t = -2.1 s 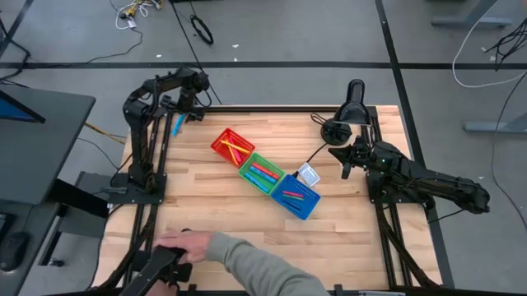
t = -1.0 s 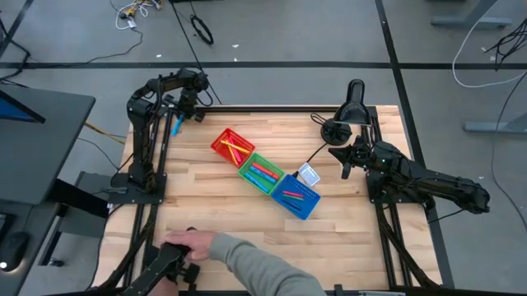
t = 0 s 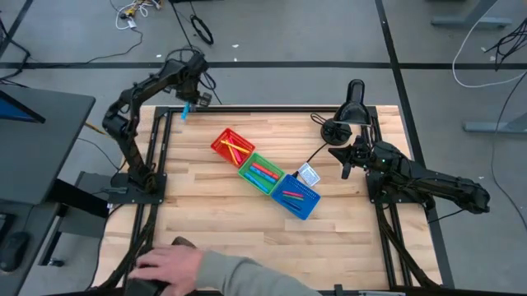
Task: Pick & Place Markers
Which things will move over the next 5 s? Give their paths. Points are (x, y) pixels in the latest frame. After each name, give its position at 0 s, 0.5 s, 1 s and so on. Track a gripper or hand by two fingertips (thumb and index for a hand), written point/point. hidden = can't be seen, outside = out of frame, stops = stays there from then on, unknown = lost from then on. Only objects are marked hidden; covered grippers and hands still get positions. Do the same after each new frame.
blue marker: (186, 109) (191, 93) (207, 95) hidden hidden hidden (263, 165) hidden hidden hidden (257, 177)
hand on the right: (161, 294)/(129, 275) (124, 294)/(103, 281) (148, 294)/(124, 290) outside outside outside outside outside outside outside outside
robot's left gripper: (188, 102)/(191, 103) (193, 82)/(195, 83) (210, 91)/(212, 92) (230, 109)/(231, 112) (244, 129)/(243, 132) (252, 146)/(251, 149) (267, 156)/(266, 159) (259, 171)/(258, 174) (263, 176)/(262, 179) (265, 177)/(263, 180) (271, 171)/(266, 180)

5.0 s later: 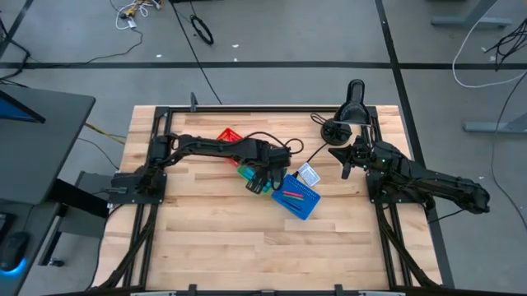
robot's left gripper: (271, 171)/(266, 180) (280, 162)/(274, 183) (279, 164)/(275, 184) (258, 129)/(263, 151) (221, 124)/(228, 145) (204, 131)/(211, 151) (197, 135)/(203, 156) (200, 141)/(206, 161) (203, 146)/(208, 165) stops

